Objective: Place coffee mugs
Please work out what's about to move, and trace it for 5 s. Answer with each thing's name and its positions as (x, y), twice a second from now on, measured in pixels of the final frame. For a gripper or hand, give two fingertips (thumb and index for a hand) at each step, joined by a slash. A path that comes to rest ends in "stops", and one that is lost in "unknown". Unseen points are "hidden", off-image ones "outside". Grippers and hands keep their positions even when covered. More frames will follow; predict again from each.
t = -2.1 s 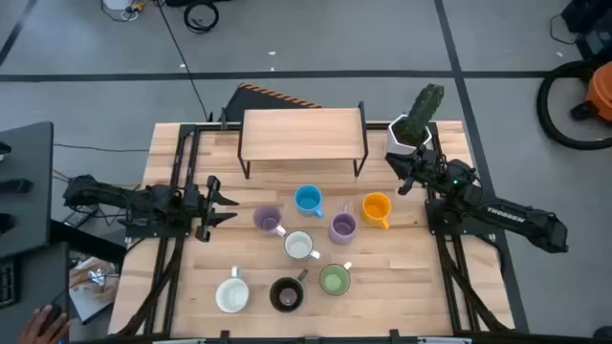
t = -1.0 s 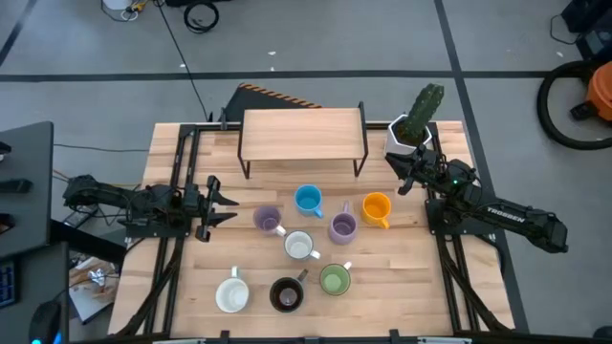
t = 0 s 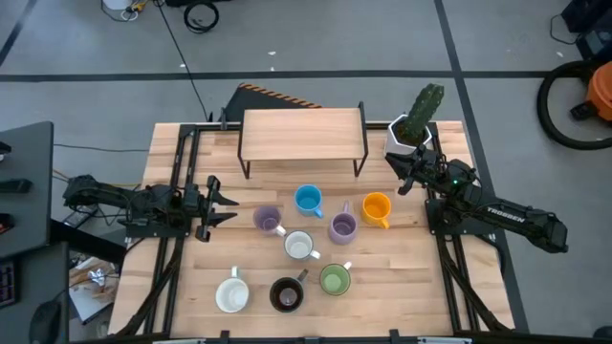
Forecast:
robot's left gripper: (239, 205)/(238, 214) (239, 205)/(238, 214) (238, 204)/(236, 212) (238, 204)/(236, 212) (238, 193)/(238, 201) (240, 193)/(241, 200) (243, 200)/(244, 208) (243, 200)/(245, 207) (245, 222)/(246, 228) (250, 211)/(252, 218) (247, 214)/(249, 221)
robot's right gripper: (385, 156)/(386, 153) (385, 156)/(386, 153) (392, 146)/(394, 143) (398, 142)/(398, 140) (391, 151)/(391, 148) (372, 155)/(372, 152) (352, 165)/(352, 160) (349, 165)/(350, 161) stops

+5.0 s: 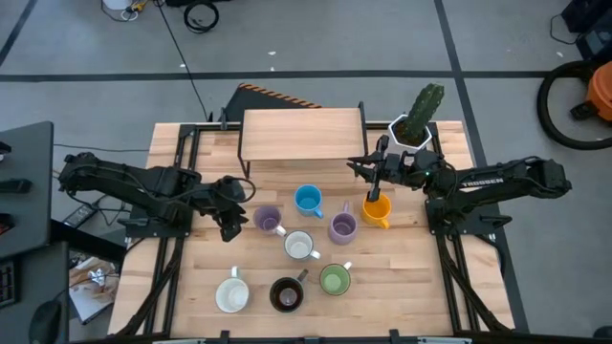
purple mug with white handle: (269, 220) (269, 220) (269, 220) (269, 220) (269, 220) (268, 220) (267, 217) (266, 199) (264, 165) (260, 141) (261, 135)
robot's left gripper: (247, 214)/(249, 221) (264, 213)/(265, 221) (267, 218)/(269, 226) (270, 225)/(271, 232) (266, 226)/(267, 234) (266, 226)/(267, 234) (265, 229)/(265, 229) (265, 206)/(265, 206) (264, 171)/(264, 171) (258, 148)/(258, 148) (260, 141)/(260, 142)

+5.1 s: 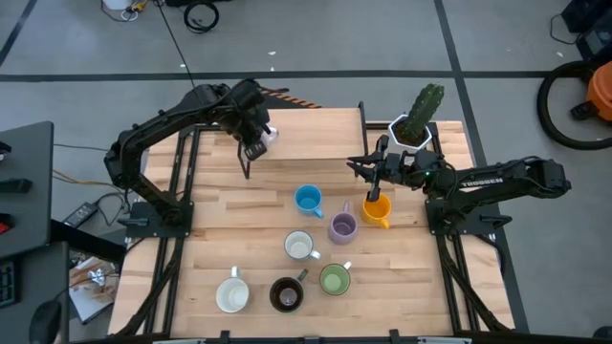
purple mug with white handle: (261, 135) (262, 133) (264, 132) (262, 130) (262, 129) (262, 129) (262, 129) (262, 129) (261, 128) (260, 122) (262, 114)
hand on the left: outside outside outside outside outside outside (178, 342)/(164, 324) (186, 342)/(173, 329) (191, 340)/(178, 332) (186, 339)/(173, 329) outside
robot's left gripper: (260, 141)/(260, 142) (265, 142)/(265, 143) (263, 135)/(266, 141) (278, 117)/(281, 125) (261, 127)/(261, 135) (246, 124)/(243, 132) (247, 123)/(242, 130) (247, 122)/(242, 128) (249, 124)/(245, 129) (250, 134)/(250, 134) (255, 126)/(255, 126)

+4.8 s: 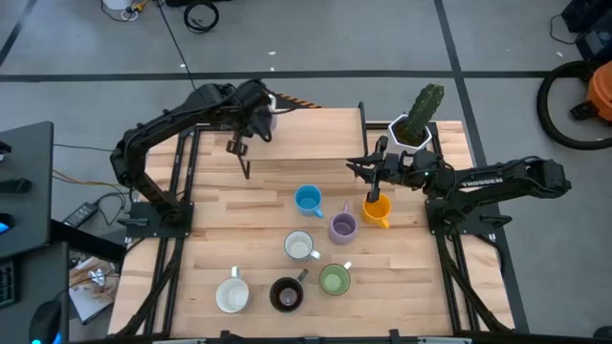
robot's left gripper: (255, 127)/(255, 127) (255, 118)/(255, 118) (259, 115)/(259, 115) (259, 117)/(259, 117) (258, 116)/(258, 116) (260, 118)/(260, 118) (259, 117)/(260, 120) (258, 114)/(260, 121) (262, 102)/(266, 112) (247, 104)/(250, 111) (251, 126)/(254, 133)
robot's right gripper: (346, 164)/(347, 160) (347, 163)/(347, 159) (346, 164)/(347, 159) (346, 164)/(347, 160) (346, 164)/(347, 160) (346, 164)/(347, 160) (346, 164)/(347, 160) (346, 164)/(347, 160) (346, 165)/(347, 160) (346, 165)/(347, 160) (325, 157)/(326, 153)

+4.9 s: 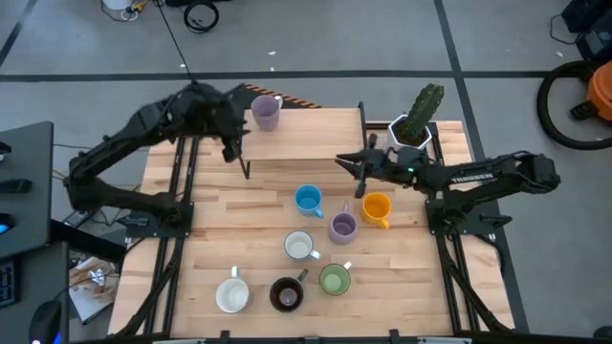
robot's left gripper: (248, 123)/(251, 131) (258, 141)/(261, 148) (262, 152)/(264, 159) (262, 155)/(265, 162) (252, 149)/(255, 155) (249, 151)/(252, 157) (250, 151)/(253, 157) (250, 151)/(253, 157) (250, 149)/(253, 155) (248, 136)/(251, 142) (248, 129)/(252, 135)
robot's right gripper: (333, 160)/(335, 156) (304, 136)/(305, 133) (288, 118)/(290, 114) (279, 103)/(281, 100) (275, 102)/(277, 99) (274, 98)/(276, 95) (272, 96)/(274, 93) (273, 98)/(275, 96) (271, 103)/(273, 99) (288, 99)/(290, 96) (281, 128)/(282, 125)

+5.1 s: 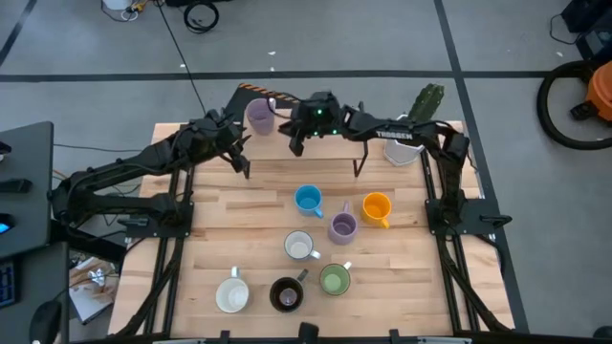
robot's left gripper: (247, 129)/(251, 135) (243, 124)/(247, 129) (245, 127)/(249, 133) (261, 143)/(264, 150) (269, 136)/(271, 142) (269, 129)/(272, 135) (268, 124)/(271, 130) (276, 121)/(278, 127) (253, 93)/(257, 99) (252, 105)/(254, 111) (249, 109)/(250, 116)
robot's right gripper: (277, 133)/(279, 130) (270, 137)/(271, 133) (269, 129)/(270, 126) (285, 127)/(286, 124) (310, 112)/(312, 109) (316, 120)/(318, 117) (313, 121)/(314, 118) (312, 122)/(313, 119) (308, 127)/(310, 124) stops

